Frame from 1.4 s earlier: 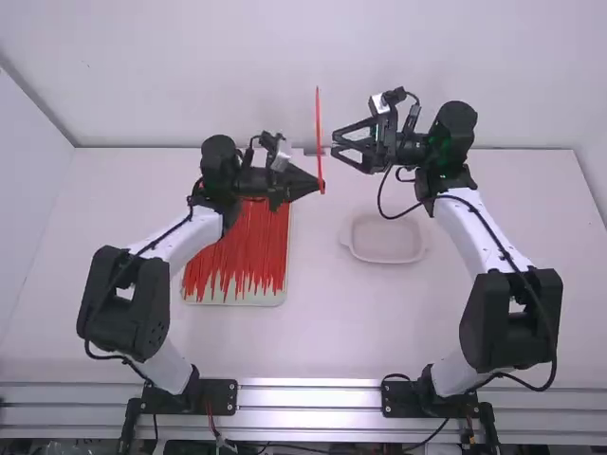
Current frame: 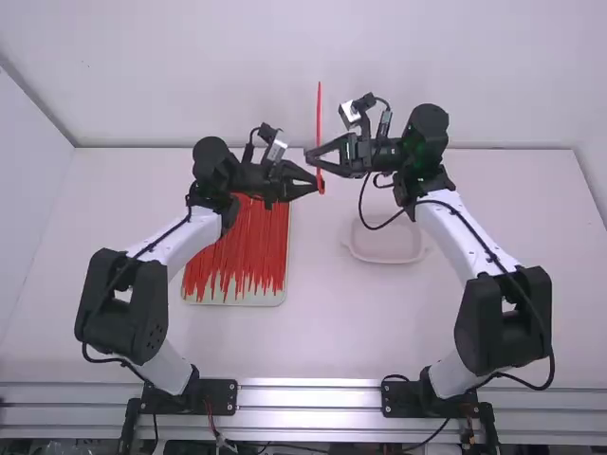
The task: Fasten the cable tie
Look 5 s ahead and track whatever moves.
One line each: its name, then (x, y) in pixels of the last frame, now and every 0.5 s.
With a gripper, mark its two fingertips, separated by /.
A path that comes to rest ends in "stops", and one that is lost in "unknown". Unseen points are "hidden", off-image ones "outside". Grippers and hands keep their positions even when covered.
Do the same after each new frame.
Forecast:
red cable tie: (320, 143) (339, 140) (356, 140) (373, 170) (387, 197) (389, 206) (389, 223) (383, 227) (378, 228) stops
robot's left gripper: (323, 183)/(323, 183) (323, 169)/(323, 187) (300, 166)/(312, 176) (278, 195)/(298, 192) (260, 208)/(281, 203) (258, 204)/(280, 201) (260, 201)/(281, 199) (262, 203)/(282, 200) (249, 203)/(274, 202) (240, 204)/(267, 205) (227, 203)/(251, 211)
robot's right gripper: (307, 157)/(307, 158) (312, 159)/(312, 159) (345, 152)/(345, 152) (360, 180)/(360, 180) (382, 207)/(382, 207) (381, 211)/(381, 211) (383, 228)/(383, 228) (381, 220)/(395, 221) (369, 227)/(405, 232) (371, 222)/(408, 230) (410, 221)/(441, 225)

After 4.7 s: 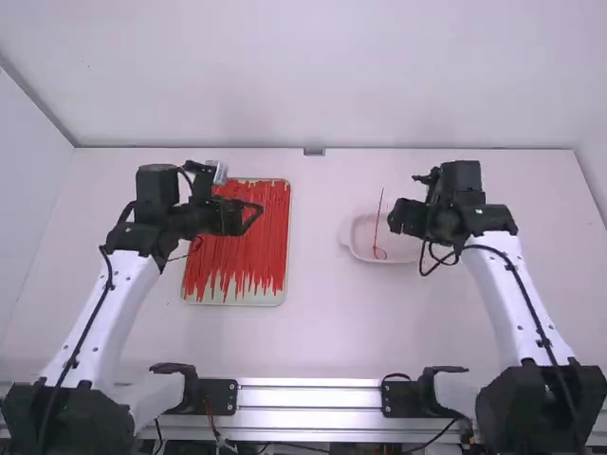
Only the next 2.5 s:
robot's left gripper: (236, 204)/(262, 209) (219, 204)/(241, 211) (197, 233)/(207, 234) (200, 260)/(200, 260) stops
robot's right gripper: (388, 218)/(422, 226) (419, 223)/(446, 224) (432, 229)/(444, 229) (435, 250)/(435, 250) (429, 266)/(429, 266) (435, 260)/(435, 260)

